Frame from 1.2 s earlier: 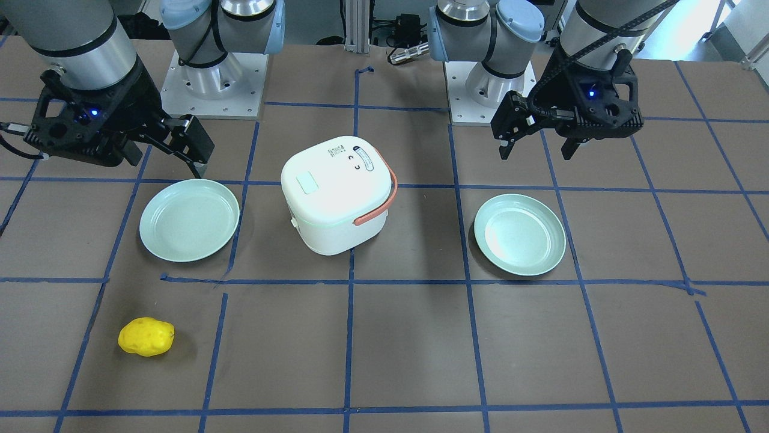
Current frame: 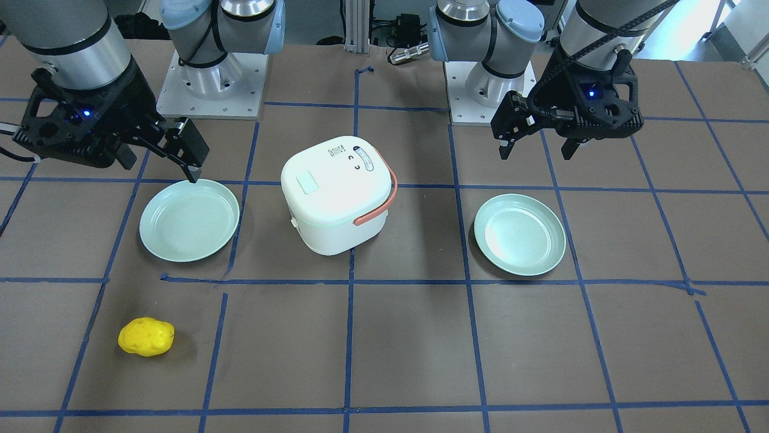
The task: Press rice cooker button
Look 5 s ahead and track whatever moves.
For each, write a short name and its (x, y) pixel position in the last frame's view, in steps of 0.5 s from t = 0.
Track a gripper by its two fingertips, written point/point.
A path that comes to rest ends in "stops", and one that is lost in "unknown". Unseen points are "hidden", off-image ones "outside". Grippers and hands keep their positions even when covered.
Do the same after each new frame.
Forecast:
robot's right gripper: (195, 174)/(134, 159) (193, 172)/(133, 156) (195, 170)/(135, 155) (195, 171)/(135, 156) (195, 171)/(135, 156) (195, 171)/(135, 156) (195, 172)/(161, 164) (215, 172)/(215, 172) (268, 186)/(268, 186) (289, 185)/(289, 185) (295, 183)/(295, 183)

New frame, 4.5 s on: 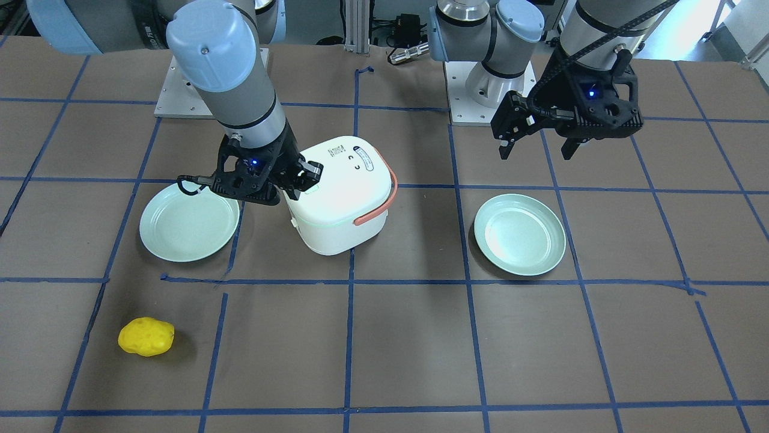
white rice cooker with orange handle: (339, 195) (339, 195) (339, 195) (339, 195) (339, 194) (339, 194) (339, 194) (339, 194) (341, 187) (343, 179) (344, 176)
robot's right gripper: (288, 185)/(288, 185) (295, 183)/(295, 183) (295, 181)/(294, 181) (296, 179)/(296, 179) (297, 176)/(297, 176) (297, 174)/(297, 174) (297, 175)/(297, 175) (296, 173)/(296, 173) (292, 156)/(292, 156) (256, 162)/(242, 157) (196, 183)/(139, 165)

